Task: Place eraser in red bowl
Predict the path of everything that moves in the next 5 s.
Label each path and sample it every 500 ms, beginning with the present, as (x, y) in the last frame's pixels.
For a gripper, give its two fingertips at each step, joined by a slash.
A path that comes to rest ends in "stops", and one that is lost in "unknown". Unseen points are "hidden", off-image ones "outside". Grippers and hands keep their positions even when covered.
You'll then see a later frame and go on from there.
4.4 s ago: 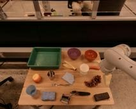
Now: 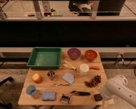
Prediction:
black rectangular eraser: (102, 97) (102, 97) (102, 97) (102, 97) (102, 97) (102, 97) (103, 98) (103, 93) (102, 87) (102, 82) (102, 76)
robot's right gripper: (104, 105)/(96, 89) (105, 105)/(97, 89) (105, 104)/(99, 90) (104, 100)/(101, 93) (103, 97)/(102, 96) (103, 97)/(102, 96) (103, 97)/(103, 96) (107, 94)/(106, 93) (110, 88)/(110, 87) (106, 78)/(106, 77) (104, 69)/(103, 65)

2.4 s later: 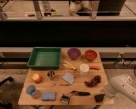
black rectangular eraser: (102, 97) (102, 98) (103, 94) (103, 89) (102, 83) (102, 77) (102, 71) (101, 68) (100, 67) (99, 66) (97, 65)
robot's right gripper: (103, 97)/(102, 96) (103, 97)/(102, 96) (106, 95)/(105, 94) (110, 89)/(110, 88) (107, 80)/(106, 79) (104, 69)/(104, 68) (104, 72)/(102, 65) (101, 67)/(100, 65) (101, 68)/(100, 65) (99, 64)/(98, 63) (98, 64)/(97, 62)

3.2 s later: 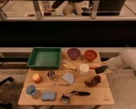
black rectangular eraser: (102, 69) (101, 68) (99, 67) (98, 65) (97, 64) (95, 63) (94, 62) (92, 60) (91, 59) (91, 58) (92, 57)
robot's right gripper: (103, 71)/(102, 66) (101, 66)/(100, 64) (100, 66)/(100, 65) (99, 64)/(98, 63) (96, 62)/(96, 61) (95, 62)/(95, 60) (94, 61)/(94, 60) (93, 60)/(93, 59) (92, 60)/(91, 58) (92, 59)/(91, 57) (93, 57)/(92, 56)

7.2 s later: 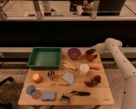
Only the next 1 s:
robot's right gripper: (92, 51)/(92, 50) (93, 54)/(91, 48) (94, 56)/(90, 45)

